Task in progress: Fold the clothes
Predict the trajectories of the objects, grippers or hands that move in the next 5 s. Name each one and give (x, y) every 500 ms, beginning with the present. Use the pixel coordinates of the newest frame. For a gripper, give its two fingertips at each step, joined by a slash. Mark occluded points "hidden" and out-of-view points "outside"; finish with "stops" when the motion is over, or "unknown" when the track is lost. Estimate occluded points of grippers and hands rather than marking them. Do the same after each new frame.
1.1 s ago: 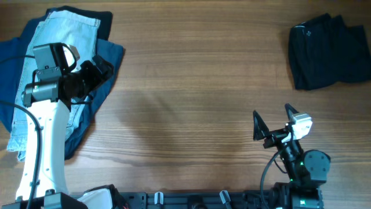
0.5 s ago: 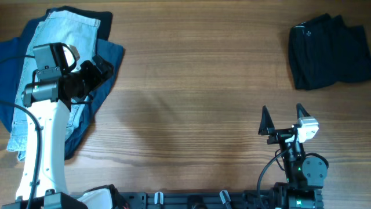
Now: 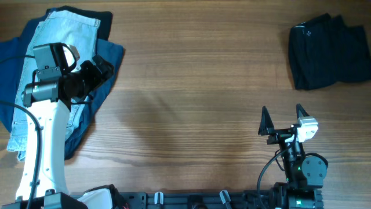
robot's left gripper: (93, 84)/(113, 66) (93, 81)/(113, 63) (107, 66)/(134, 59) (103, 105)/(124, 99) (99, 112)/(120, 105) (94, 115)/(115, 107) (96, 115)/(119, 108) (95, 114)/(123, 110) stops

